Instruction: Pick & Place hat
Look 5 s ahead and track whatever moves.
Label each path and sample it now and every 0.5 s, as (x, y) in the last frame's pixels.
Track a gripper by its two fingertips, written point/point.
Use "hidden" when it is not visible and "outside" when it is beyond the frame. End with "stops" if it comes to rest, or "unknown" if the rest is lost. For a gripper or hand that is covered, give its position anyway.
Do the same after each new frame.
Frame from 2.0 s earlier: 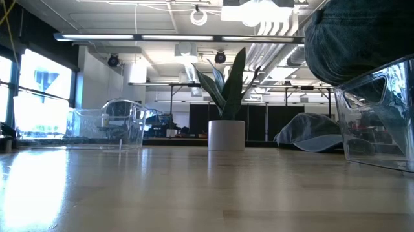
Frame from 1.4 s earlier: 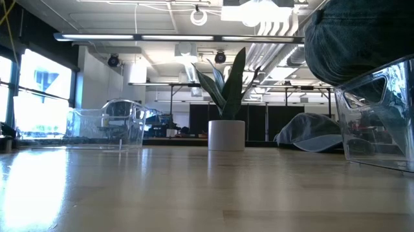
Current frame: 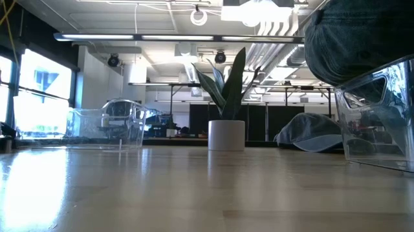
robot's left gripper: outside outside outside outside outside outside outside outside outside outside (195, 26)/(195, 14)

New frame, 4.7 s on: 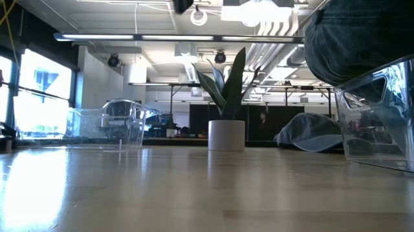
robot's left gripper: outside (206, 1)/outside outside outside outside outside outside outside outside outside outside

